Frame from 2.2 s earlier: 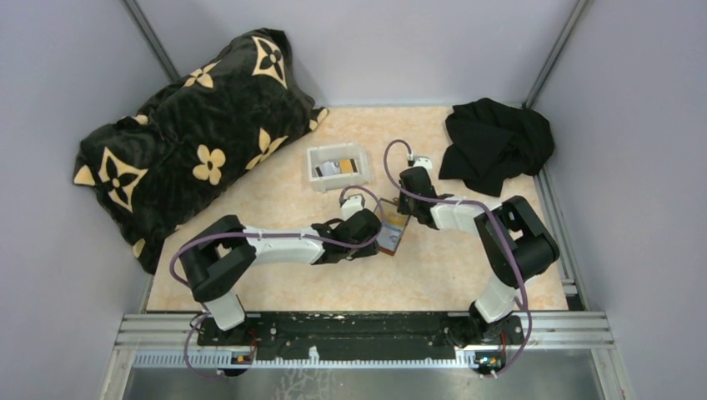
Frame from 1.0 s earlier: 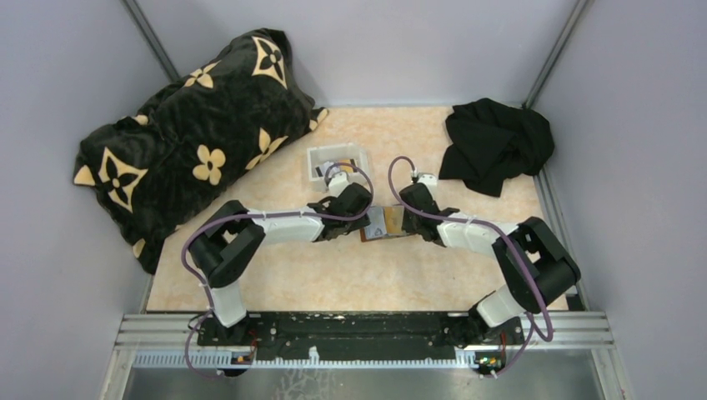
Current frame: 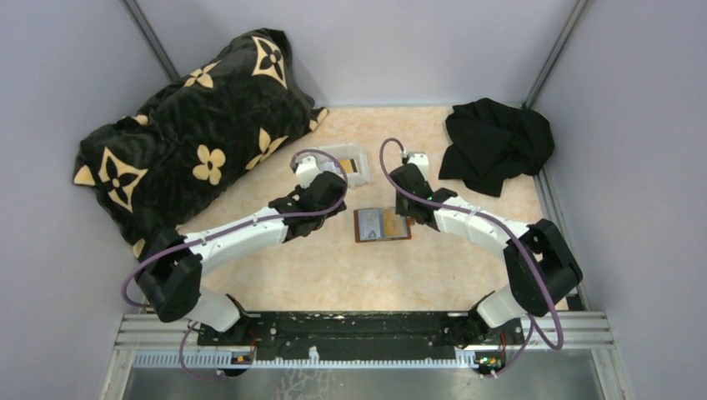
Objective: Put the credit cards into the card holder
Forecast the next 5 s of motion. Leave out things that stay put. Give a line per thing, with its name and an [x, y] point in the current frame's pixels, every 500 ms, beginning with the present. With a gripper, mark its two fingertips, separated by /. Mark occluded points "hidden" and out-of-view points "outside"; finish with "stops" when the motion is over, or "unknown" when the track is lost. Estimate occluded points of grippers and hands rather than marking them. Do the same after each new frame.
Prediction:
white plastic tray: [337, 166] [339, 166] [339, 169] [336, 171] [336, 170] [337, 171] [338, 170] [348, 168] [354, 168] stops
gold credit card: [346, 166] [346, 166] [344, 167] [341, 169] [341, 169] [341, 169] [345, 170] [356, 170] [361, 172] stops
black credit card: [350, 166] [350, 166] [348, 167] [345, 168] [346, 168] [346, 168] [349, 169] [360, 171] [365, 173] stops
robot's left gripper: [325, 203]/[339, 197] [307, 176]/[321, 168] [313, 174]/[326, 166] [313, 175]/[327, 166] [306, 176]/[320, 167] [300, 186]/[315, 178] [308, 175]/[309, 174] [322, 165]/[322, 165] [329, 159]/[329, 159] stops
robot's right gripper: [401, 204]/[408, 204] [379, 169]/[391, 168] [376, 167]/[388, 167] [374, 169]/[385, 168] [371, 167]/[383, 167] [370, 167]/[382, 166] [370, 165]/[381, 164] [368, 166]/[380, 165] [362, 164]/[373, 164] stops

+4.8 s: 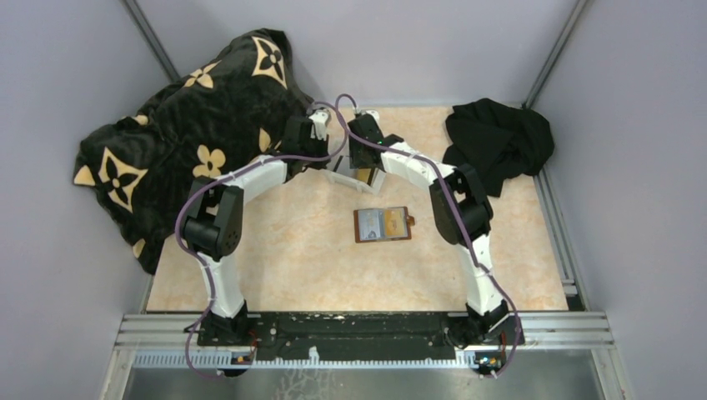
gold credit card: [363, 175] [366, 174] [368, 173] [373, 175] [380, 176] hidden hidden hidden hidden hidden hidden
robot's left gripper: [329, 159]/[329, 159] [332, 166]/[332, 166] stops
robot's right gripper: [354, 164]/[366, 163] [358, 167]/[370, 165] [364, 169]/[376, 167] [367, 170]/[374, 168] [381, 164]/[382, 164] [387, 165]/[387, 164] [385, 167]/[387, 167] [383, 169]/[387, 169] [383, 171]/[386, 171] [373, 178]/[376, 177] [379, 178]/[381, 178]

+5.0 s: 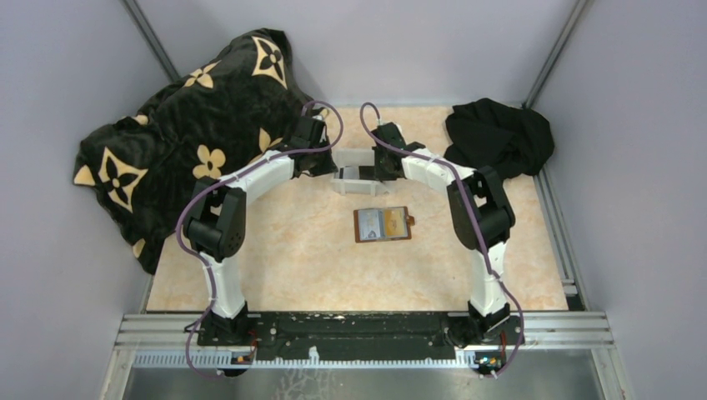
black credit card: [381, 172] [381, 171] [380, 167] [377, 158] [372, 152] [364, 153] [358, 154] [354, 155] [352, 157] [356, 155] [360, 152]
robot's left gripper: [334, 170]/[334, 170] [334, 170]/[334, 170] [327, 173]/[334, 171] [319, 159]/[331, 156] [334, 153]/[346, 151] [341, 157]/[351, 154] [345, 156]/[352, 152] [350, 155]/[351, 155] [348, 158]/[348, 157] [343, 159]/[344, 158] [338, 158]/[340, 155]
robot's right gripper: [379, 178]/[381, 178] [382, 176]/[383, 176] [384, 171]/[384, 171] [379, 157]/[380, 157] [375, 154]/[375, 154] [365, 156]/[366, 156] [360, 155]/[360, 155] [357, 158]/[358, 158] [357, 160]/[357, 161] [360, 158]/[361, 159] [364, 152]/[364, 153]

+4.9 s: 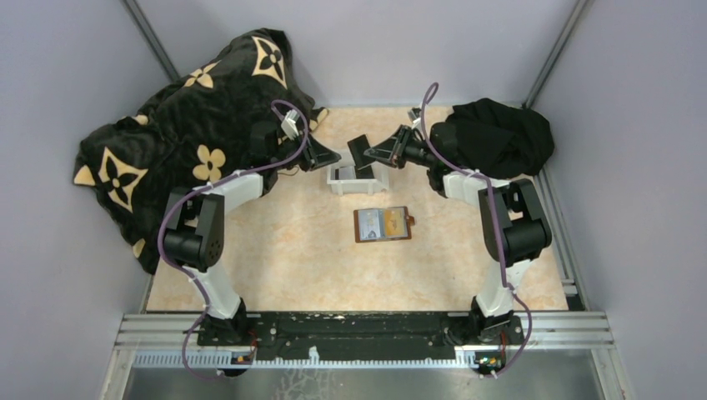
black credit card: [360, 151] [359, 156] [357, 158] [354, 160] [353, 161] [353, 161] [353, 161] [351, 161] [350, 161] [349, 160] [347, 156]
robot's right gripper: [364, 152]/[365, 153] [363, 153]/[363, 154] [361, 156]/[361, 156] [356, 158]/[357, 159] [356, 159]/[357, 160] [359, 159]/[359, 160] [360, 160]/[361, 161] [362, 160]/[362, 161] [363, 162]/[364, 163] [367, 162]/[367, 163] [371, 166]/[371, 167]

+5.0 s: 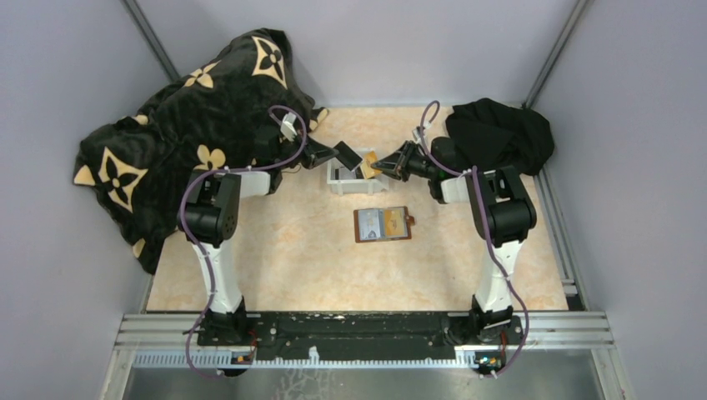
gold credit card: [370, 165] [373, 166] [380, 165] [388, 167] [382, 191] hidden hidden [414, 219] stops
black credit card: [347, 156] [349, 153] [350, 157] [363, 172] [371, 172] stops
robot's left gripper: [338, 152]/[338, 152] [341, 149]/[341, 149] [343, 152]/[343, 152] [344, 155]/[348, 153] [353, 149]/[359, 148] [360, 202]/[365, 202] [366, 220]/[371, 220] stops
robot's right gripper: [371, 165]/[371, 165] [376, 168]/[376, 168] [383, 167]/[383, 167] [390, 169]/[391, 170] [387, 203]/[387, 203] [406, 224]/[407, 224] [414, 222]/[414, 222] stops

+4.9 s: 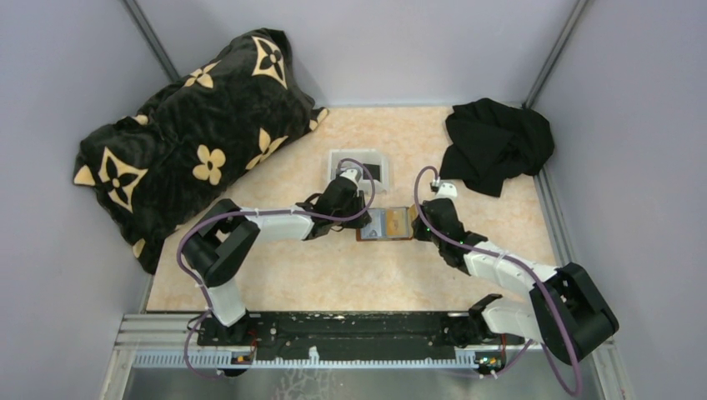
gold credit card: [414, 217] [414, 217] [414, 218] [414, 217] [415, 216] [416, 216] [414, 217] [407, 216] [397, 215] [387, 214] [386, 215]
robot's left gripper: [366, 219]/[371, 219] [367, 219]/[371, 219] [367, 219]/[371, 219] [367, 219]/[371, 219] [367, 219]/[372, 219] [367, 219]/[372, 220] [367, 220]/[372, 220] [367, 220]/[372, 220] [368, 220]/[372, 220] [367, 220]/[371, 220] [351, 225]/[355, 226]
robot's right gripper: [414, 222]/[414, 222] [413, 223]/[413, 223] [412, 223]/[412, 223] [413, 222]/[413, 222] [414, 222]/[414, 222] [415, 223]/[416, 223] [412, 224]/[413, 224] [408, 220]/[408, 221] [396, 215]/[396, 215] [387, 217]/[388, 217] [387, 220]/[387, 220]

